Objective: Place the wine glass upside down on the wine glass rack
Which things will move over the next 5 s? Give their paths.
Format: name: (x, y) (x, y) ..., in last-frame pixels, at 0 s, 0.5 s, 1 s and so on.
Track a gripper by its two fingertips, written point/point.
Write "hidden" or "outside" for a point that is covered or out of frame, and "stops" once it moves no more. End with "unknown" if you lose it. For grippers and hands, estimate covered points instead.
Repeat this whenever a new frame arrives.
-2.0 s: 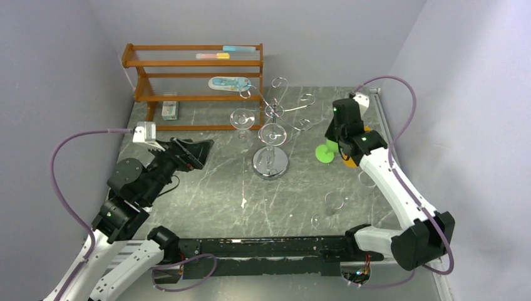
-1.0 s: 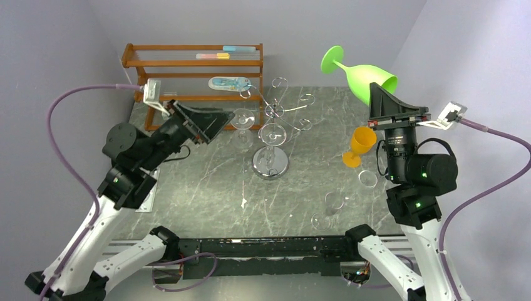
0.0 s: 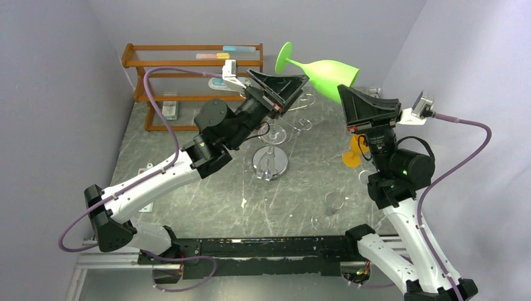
green wine glass: (319, 73) (319, 75) (319, 75) (319, 74) (318, 79) (315, 90) (315, 99) (318, 106) (323, 104) (320, 97) (312, 92)
robot's left gripper: (300, 89)/(307, 77) (300, 67)/(301, 62) (292, 60)/(292, 58) (294, 56)/(295, 55) (305, 54)/(306, 54) (300, 71)/(300, 71) (315, 85)/(316, 86) (321, 96)/(322, 97) (325, 99)/(327, 106) (307, 94)/(321, 127) (238, 98)/(265, 114)
robot's right gripper: (341, 83)/(341, 83) (342, 90)/(342, 90) (339, 97)/(339, 97) (337, 100)/(337, 100) (340, 104)/(340, 104) (341, 113)/(350, 106) (334, 104)/(342, 104) (342, 96)/(341, 96) (329, 91)/(329, 91) (362, 75)/(362, 75) (325, 67)/(325, 67)

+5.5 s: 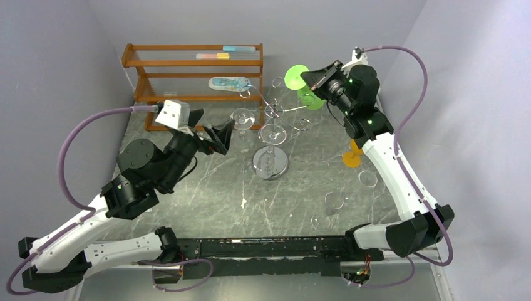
green wine glass: (304, 87) (299, 100) (301, 107) (310, 107) (311, 109) (308, 110) (305, 112) stops
orange wine glass: (359, 146) (359, 146) (359, 146) (359, 146) (359, 146) (359, 146) (359, 146) (359, 146) (359, 146) (358, 149) (352, 132)
robot's left gripper: (205, 109)/(234, 119) (201, 113)/(231, 122) (201, 113)/(232, 121) (206, 114)/(236, 123) (205, 114)/(235, 123) (205, 114)/(235, 123) (209, 116)/(239, 125) (214, 119)/(243, 128) (215, 119)/(243, 130) stops
robot's right gripper: (303, 74)/(303, 74) (296, 87)/(296, 87) (301, 91)/(301, 91) (309, 92)/(309, 92) (314, 89)/(314, 90) (309, 88)/(313, 91) (314, 86)/(327, 94) (351, 112)/(366, 122) (352, 129)/(364, 136) (353, 135)/(353, 135) (350, 119)/(350, 119)

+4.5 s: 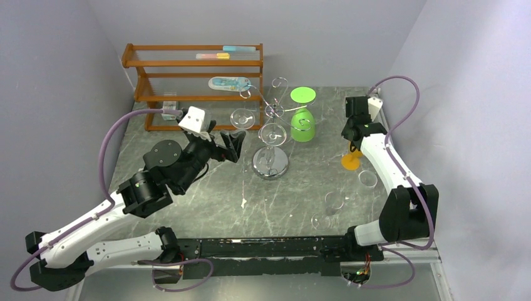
orange wine glass: (358, 150) (352, 128) (352, 89) (338, 75) (330, 76) (323, 82) (319, 84) (318, 86) (318, 91) (314, 90) (327, 102)
robot's left gripper: (216, 121)/(244, 131) (220, 117)/(245, 128) (250, 105)/(270, 116) (281, 98)/(285, 95) (308, 88)/(310, 84) (308, 79)/(310, 78) (302, 73)/(304, 74) (300, 70)/(300, 70) (308, 79)/(309, 80) (308, 78)/(309, 79) (337, 102)/(338, 103)
robot's right gripper: (353, 135)/(353, 135) (351, 114)/(351, 114) (369, 81)/(369, 81) (359, 82)/(359, 82) (362, 85)/(362, 85) (353, 91)/(353, 91) (348, 96)/(348, 96) (344, 101)/(344, 100) (357, 103)/(362, 93) (374, 85)/(384, 84) (364, 95)/(371, 84)

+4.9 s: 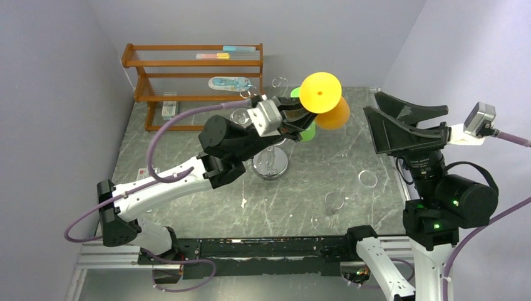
orange wine glass: (325, 101) (332, 104) (338, 106) (348, 103) (352, 102) (346, 106) (328, 99) (291, 75) (264, 83) (238, 94) (229, 99)
robot's left gripper: (330, 97)/(331, 99) (340, 105)/(340, 107) (340, 96)/(348, 114) (319, 99)/(335, 134) (322, 108)/(333, 127) (335, 117)/(339, 124) (331, 120)/(331, 120) (292, 95)/(292, 95) (236, 77)/(237, 77) (224, 99)/(225, 99) (231, 97)/(232, 97)
robot's right gripper: (368, 103)/(378, 90) (343, 91)/(347, 89) (344, 94)/(344, 94) (361, 91)/(362, 91) (358, 99)/(358, 99) (350, 107)/(350, 107) (343, 111)/(349, 100) (346, 114)/(355, 100) (347, 113)/(355, 101) (349, 111)/(358, 102) (352, 112)/(362, 103)

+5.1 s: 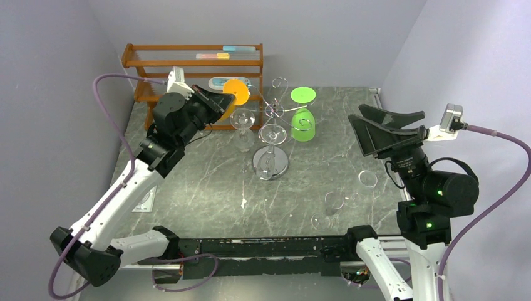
orange wine glass: (230, 99) (241, 102) (248, 101) (251, 98) (254, 95) (251, 91) (249, 91) (246, 93) (241, 97) (246, 105) (248, 108)
robot's left gripper: (232, 96)/(232, 96) (239, 97)/(239, 97) (245, 97)/(245, 97) (248, 93)/(248, 93) (250, 87)/(250, 86) (250, 83)/(250, 82) (246, 82)/(246, 82) (242, 85)/(242, 84) (240, 89)/(240, 89) (238, 98)/(240, 96) (223, 104)/(231, 96)

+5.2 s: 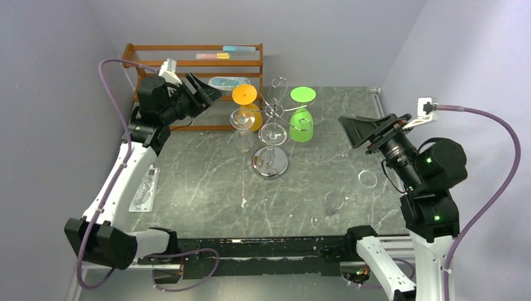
clear wine glass: (329, 210) (329, 210) (328, 210) (328, 210) (301, 209) (279, 204) stops
robot's left gripper: (213, 102)/(224, 94) (179, 101)/(200, 98) (181, 108)/(202, 105) (180, 108)/(201, 105) (179, 108)/(200, 104) (176, 107)/(198, 103) (176, 107)/(197, 103) (177, 108)/(198, 103) (173, 113)/(195, 106) (180, 164)/(200, 156) (225, 201)/(237, 194)
robot's right gripper: (341, 116)/(355, 116) (341, 151)/(356, 157) (337, 189)/(350, 194) (336, 198)/(345, 202) (343, 195)/(344, 195) (333, 183)/(340, 186) (315, 190)/(327, 196) (301, 193)/(316, 197) (293, 200)/(310, 206) (291, 201)/(306, 208) (290, 199)/(302, 205)

